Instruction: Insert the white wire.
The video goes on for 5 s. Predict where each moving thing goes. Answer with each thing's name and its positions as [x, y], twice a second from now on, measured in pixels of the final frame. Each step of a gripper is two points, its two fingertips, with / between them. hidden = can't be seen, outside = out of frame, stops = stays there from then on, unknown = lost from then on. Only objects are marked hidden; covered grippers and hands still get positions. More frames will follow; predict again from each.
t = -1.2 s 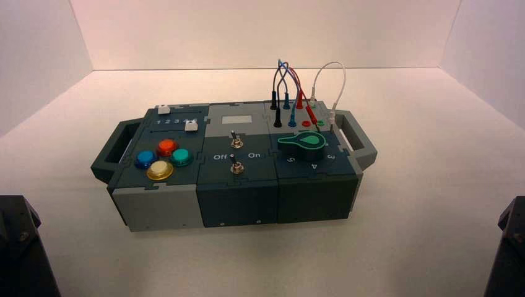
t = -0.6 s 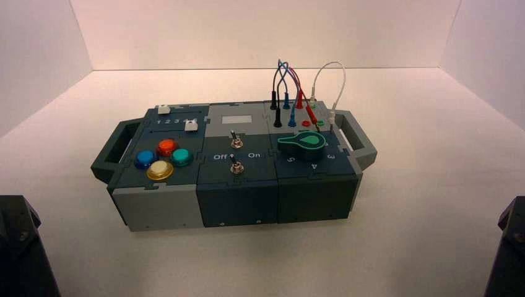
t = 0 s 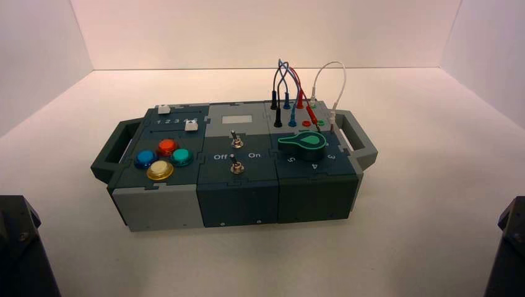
white wire: [330, 93] [330, 93] [330, 93] [330, 93] [329, 93] [328, 93] [327, 89] [325, 83] stops
robot's left gripper: outside [165, 29]/[165, 29] [179, 37]/[179, 37] [179, 37]/[179, 37] [180, 34]/[180, 34] [179, 32]/[180, 32] [179, 29]/[179, 29] [181, 38]/[181, 38] stops
robot's right gripper: outside [375, 30]/[417, 38] [336, 77]/[393, 83] [311, 100]/[366, 103] [304, 109]/[357, 111] [314, 112]/[346, 113] [330, 110]/[336, 110] [326, 95]/[331, 94] [325, 95]/[330, 95] [326, 98]/[331, 98] [324, 99]/[329, 99]

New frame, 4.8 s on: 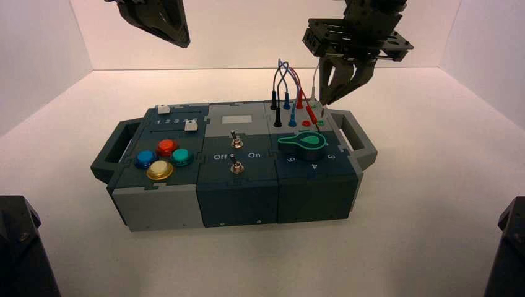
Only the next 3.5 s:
robot's right gripper: [324, 97]/[330, 97] [323, 102]/[329, 102] [322, 104]/[327, 104] [321, 108]/[326, 108] [320, 111]/[326, 111] [320, 116]/[325, 116] [316, 120]/[321, 119] [309, 104]/[326, 103]

